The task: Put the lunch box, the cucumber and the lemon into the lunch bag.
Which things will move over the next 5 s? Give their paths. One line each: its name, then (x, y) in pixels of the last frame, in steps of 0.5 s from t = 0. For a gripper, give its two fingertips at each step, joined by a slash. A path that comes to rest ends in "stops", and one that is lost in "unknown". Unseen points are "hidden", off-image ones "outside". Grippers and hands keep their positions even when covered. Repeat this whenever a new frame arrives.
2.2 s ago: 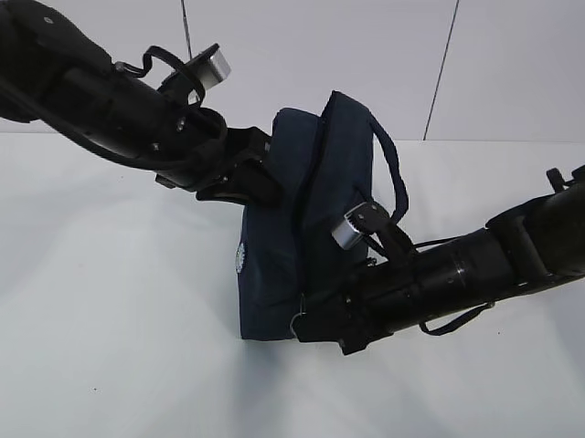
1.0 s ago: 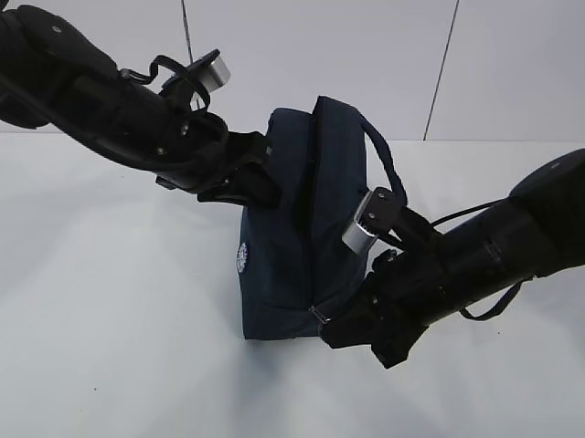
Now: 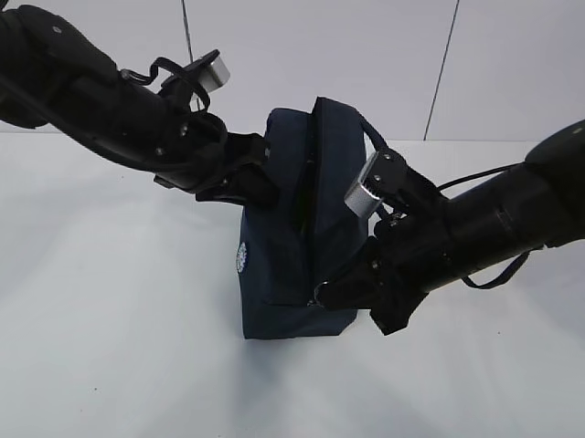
robot's left gripper: (280, 202)/(282, 201) (279, 199)/(282, 199) (279, 199)/(281, 199) (279, 203)/(281, 202) (279, 208)/(281, 207) (280, 201)/(282, 201) (279, 200)/(285, 199) (272, 189)/(303, 185) (249, 201)/(278, 204) (261, 244)/(283, 256) (258, 248)/(279, 264)
robot's right gripper: (320, 306)/(320, 304) (317, 289)/(317, 287) (304, 263)/(304, 261) (297, 236)/(297, 235) (297, 207)/(298, 206) (301, 191)/(302, 190) (296, 195)/(297, 194) (296, 199)/(297, 198) (296, 200)/(296, 199) (289, 200)/(290, 199) (280, 209)/(281, 208)

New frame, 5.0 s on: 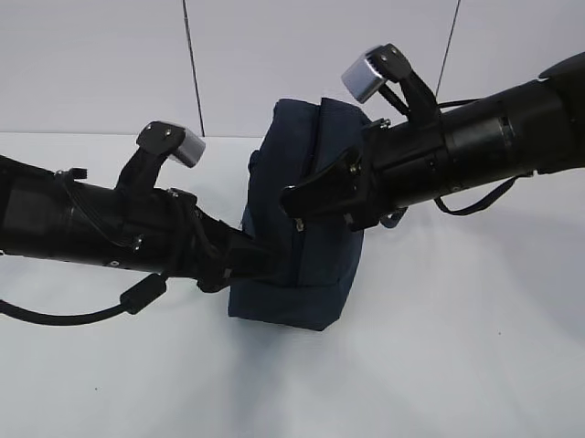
navy lunch bag: (303, 215) (303, 218) (302, 220) (302, 222) (303, 223) (305, 224) (306, 224) (303, 225) stops
robot's left gripper: (260, 249)/(281, 264) (244, 247)/(266, 265) (252, 242)/(269, 269) (273, 248)/(278, 260) (278, 254)/(278, 255) (278, 253)/(279, 254) (276, 262)/(276, 263) (270, 270)/(270, 271) (269, 270)/(269, 271) stops
robot's right gripper: (280, 208)/(281, 207) (282, 225)/(283, 224) (282, 229)/(283, 228) (281, 234)/(281, 233) (279, 221)/(280, 220) (295, 203)/(296, 202) (299, 194)/(300, 193) (285, 210)/(285, 209) (289, 200)/(290, 200) (281, 204)/(282, 205) (297, 192)/(298, 192)

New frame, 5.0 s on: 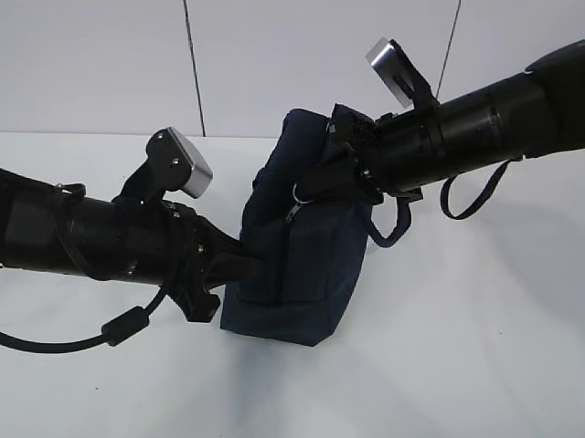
robot's left gripper: (265, 270)/(265, 270) (264, 269)/(265, 270) (262, 268)/(263, 268) (261, 264)/(261, 265) (259, 266)/(259, 266) (256, 266)/(256, 267) (252, 264)/(253, 265) (251, 263)/(251, 264) (241, 259)/(241, 260) (239, 257)/(240, 258) (246, 264)/(247, 265)
robot's right gripper: (299, 192)/(300, 193) (289, 180)/(290, 181) (294, 175)/(295, 176) (299, 166)/(300, 167) (280, 165)/(281, 166) (270, 166)/(271, 167) (275, 166)/(276, 167) (282, 173)/(283, 174) (282, 164)/(283, 165) (285, 159)/(287, 161) (287, 156)/(288, 157)

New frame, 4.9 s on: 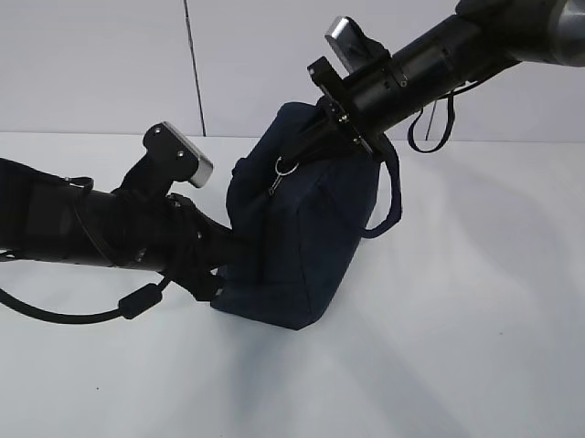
navy lunch bag: (294, 218) (291, 216) (290, 216) (289, 215) (288, 214) (283, 210) (283, 210) (283, 202) (284, 194) (285, 185) (286, 181)
robot's left gripper: (246, 264)/(246, 265) (244, 258)/(245, 258) (243, 256)/(243, 257) (243, 256)/(244, 257) (243, 256)/(244, 257) (240, 253)/(241, 253) (235, 251)/(236, 252) (205, 233)/(216, 245) (226, 222)/(257, 252) (230, 204)/(266, 221) (234, 205)/(258, 213)
robot's right gripper: (287, 156)/(288, 157) (286, 155)/(286, 155) (279, 156)/(280, 155) (271, 144)/(272, 145) (272, 144)/(273, 146) (261, 128)/(262, 130) (263, 128)/(264, 130) (267, 117)/(268, 119) (254, 109)/(255, 111) (229, 111)/(230, 113) (230, 107)/(231, 109)

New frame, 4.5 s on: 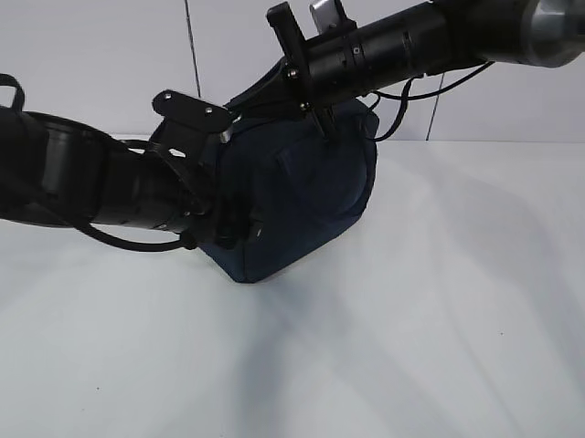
navy lunch bag: (285, 185) (286, 181) (286, 177) (288, 177) (276, 181) (271, 182) (267, 182) stops
robot's left gripper: (229, 204)/(265, 221) (233, 205)/(259, 214) (246, 208)/(248, 208) (248, 211)/(249, 212) (237, 222)/(238, 223) (224, 230)/(225, 231) (219, 231)/(220, 231) stops
robot's right gripper: (229, 111)/(230, 113) (230, 107)/(231, 109) (249, 100)/(250, 102) (276, 93)/(276, 94) (279, 82)/(280, 83) (292, 73)/(292, 74) (338, 85)/(339, 86) (364, 78)/(365, 79) (372, 119)/(373, 120) (358, 150)/(358, 151) (348, 127)/(349, 128)

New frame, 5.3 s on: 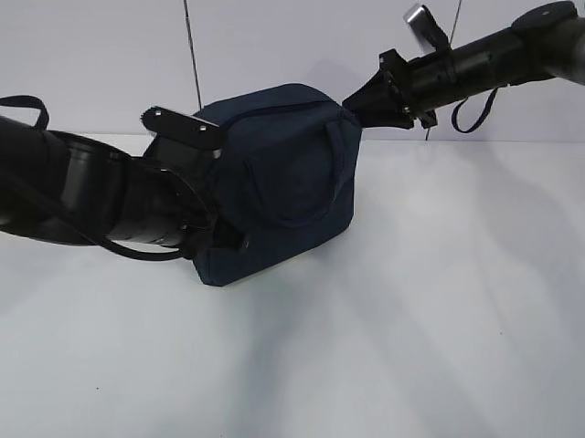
robot's left gripper: (218, 221)/(228, 225) (205, 179)/(245, 188) (161, 118)/(202, 120) (131, 115)/(163, 124) (41, 59)/(76, 75) outside outside outside outside stops
robot's right gripper: (342, 112)/(353, 123) (351, 120)/(368, 132) (382, 54)/(403, 60) outside outside (480, 17)/(508, 13) (545, 100)/(577, 88) outside outside outside outside

